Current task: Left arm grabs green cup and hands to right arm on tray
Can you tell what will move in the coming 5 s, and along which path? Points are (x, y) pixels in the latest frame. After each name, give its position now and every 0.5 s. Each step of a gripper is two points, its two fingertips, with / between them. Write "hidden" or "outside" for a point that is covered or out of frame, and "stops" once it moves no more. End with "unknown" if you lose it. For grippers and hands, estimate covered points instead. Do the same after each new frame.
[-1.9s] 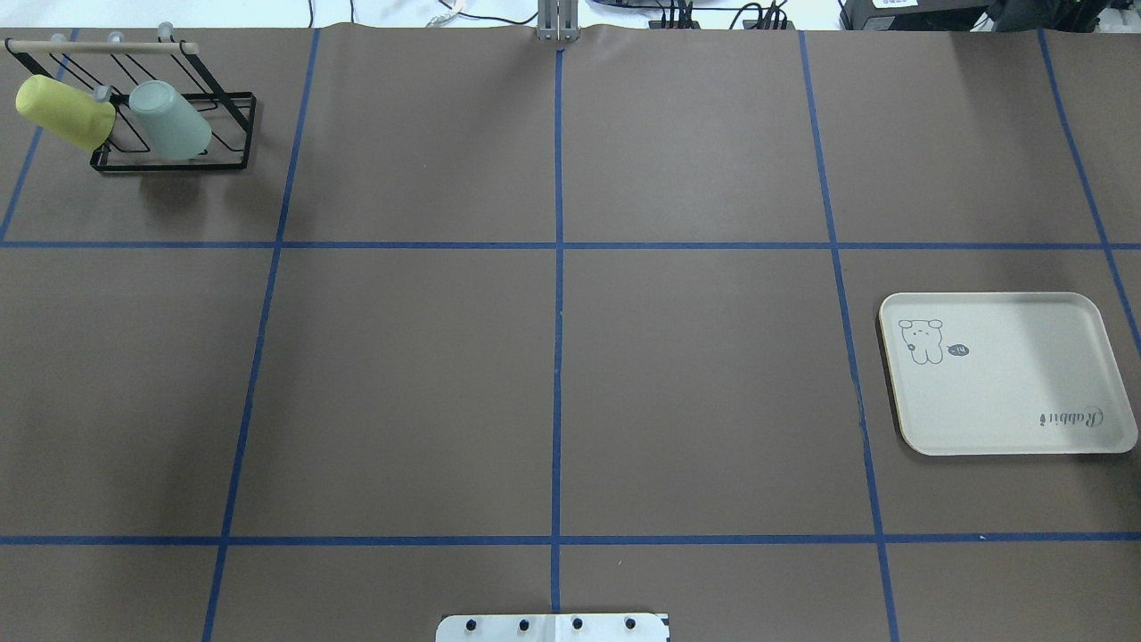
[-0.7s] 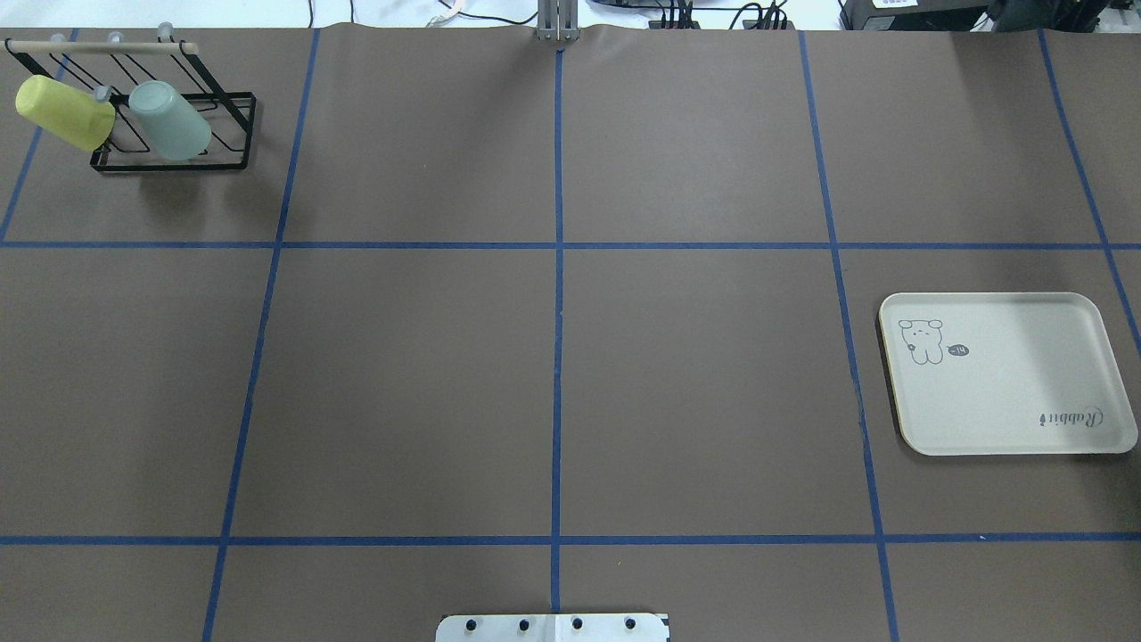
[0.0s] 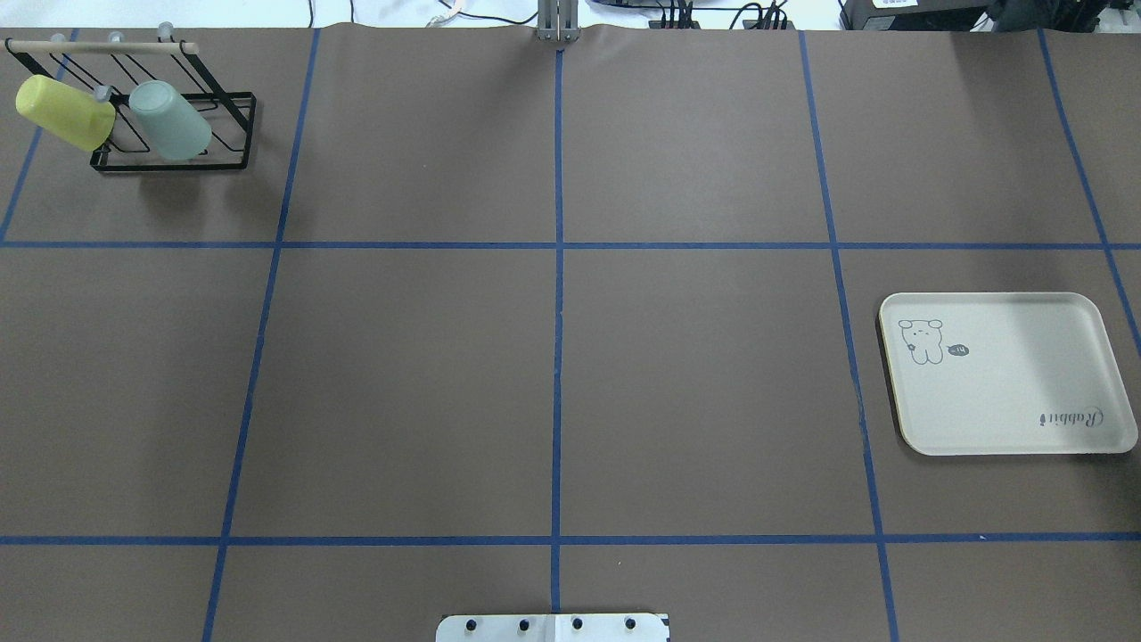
pale green cup: (169, 119) (169, 119) (169, 119) (169, 119) (169, 119) (169, 119) (169, 119) (169, 119) (161, 110) (144, 87) (128, 70)
robot's left gripper: outside/(14, 79) outside/(40, 71) (32, 87)/(109, 73) (96, 103)/(166, 89) (130, 125)/(196, 114) (131, 128)/(198, 118) (128, 121)/(194, 111) (124, 110)/(186, 102) (131, 100)/(179, 93) (104, 68)/(154, 61) (87, 49)/(142, 41)

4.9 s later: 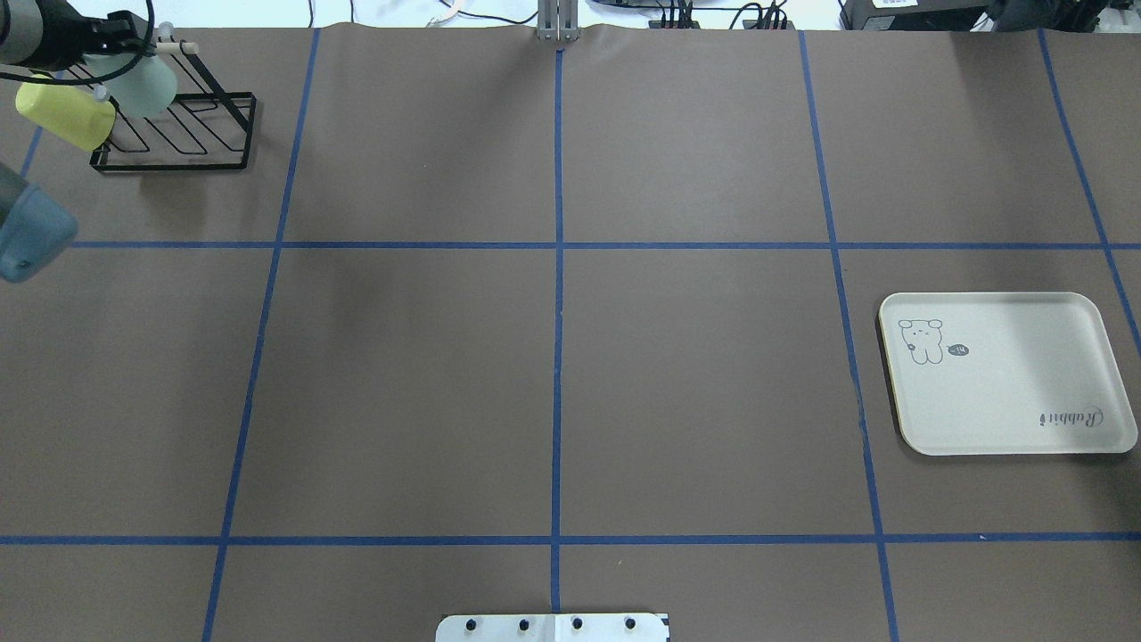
pale green cup: (132, 73) (125, 61) (189, 63) (283, 72) (420, 91) (520, 118) (570, 138) (576, 141) (581, 144) (607, 174) (615, 187)
robot's left gripper: (93, 55)/(146, 47) (70, 35)/(130, 26) (101, 30)/(158, 13) (250, 69)/(295, 35) (391, 104)/(422, 46) (494, 144)/(518, 67) (541, 175)/(560, 93) (545, 177)/(561, 95) (558, 188)/(575, 107) (574, 208)/(591, 129) (585, 222)/(603, 145)
robot's right gripper: outside (1137, 167)/outside (960, 134)/(1018, 138) (813, 130)/(853, 158) (744, 124)/(761, 171) (686, 145)/(693, 195) (665, 171)/(660, 221) (671, 190)/(657, 240) (662, 204)/(649, 252) stops

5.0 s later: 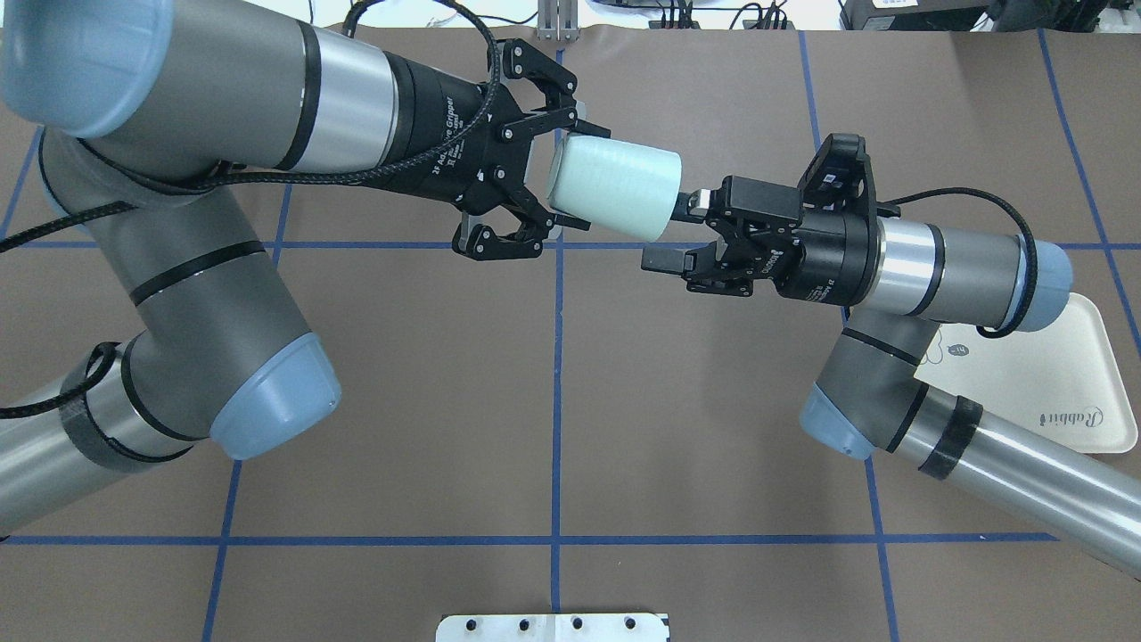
pale green cup: (615, 187) (628, 198) (632, 204) (633, 206) (633, 207) (630, 204) (628, 202) (626, 200) (631, 198) (650, 207) (686, 193)
robot's left gripper: (586, 222)/(604, 145) (594, 230)/(613, 153) (599, 235)/(618, 159) (600, 237)/(619, 162) (599, 237)/(617, 163) (598, 237)/(617, 163) (598, 237)/(617, 163) (597, 241)/(618, 156) (590, 248)/(617, 145) stops
robot's right gripper: (654, 207)/(642, 255) (652, 207)/(641, 254) (644, 204)/(635, 242) (642, 204)/(634, 238) (640, 203)/(633, 233) (639, 202)/(632, 228) (634, 208)/(631, 223) (631, 215)/(631, 218) (636, 217)/(635, 220) (655, 226)/(655, 228) (701, 200)/(701, 202)

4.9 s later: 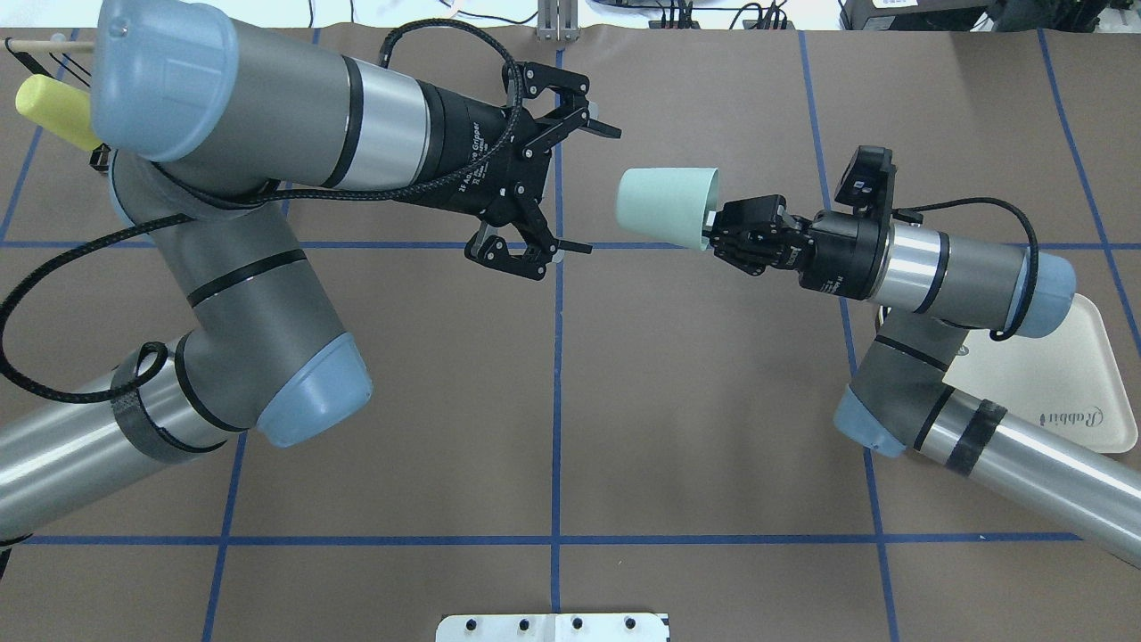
pale green cup: (669, 207) (744, 154) (813, 131) (880, 114) (949, 152) (997, 184) (1020, 229) (1041, 277) (1056, 317) (1053, 343) (1042, 354)
robot's left gripper: (585, 242)/(613, 140) (566, 229)/(605, 134) (460, 142)/(520, 69) (278, 34)/outside (133, 13)/(233, 8) (100, 26)/(200, 29) (65, 69)/(163, 73) (9, 95)/(105, 106) outside/(55, 111) outside/(30, 116) outside/(25, 120)
robot's right gripper: (686, 211)/(687, 213) (759, 163)/(760, 165) (839, 118)/(841, 118) (897, 122)/(898, 122) (970, 152)/(973, 152) (1031, 193)/(1034, 192) (1047, 246)/(1050, 245) (1059, 278)/(1062, 277) (1077, 312)/(1079, 311) (1070, 339)/(1072, 339) (1050, 348)/(1065, 343)

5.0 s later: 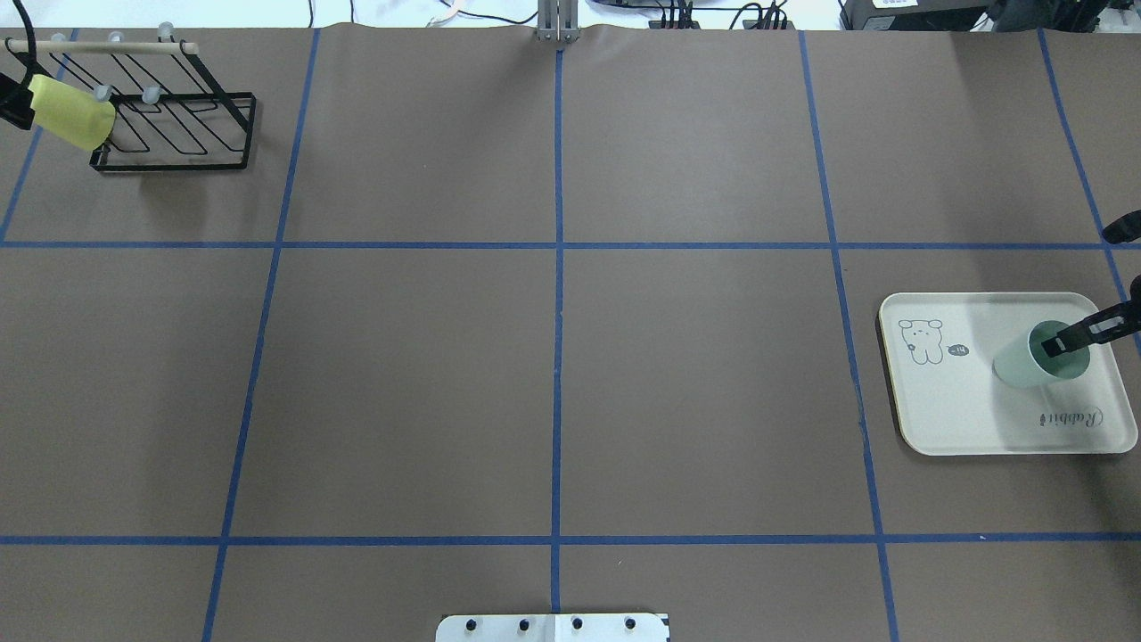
robot's left gripper: outside/(25, 120) outside/(23, 121) outside outside outside outside outside outside outside stops
robot's right gripper: (1049, 348)/(1066, 342) (1046, 323)/(1097, 312) (1087, 275)/outside outside outside outside outside outside stops

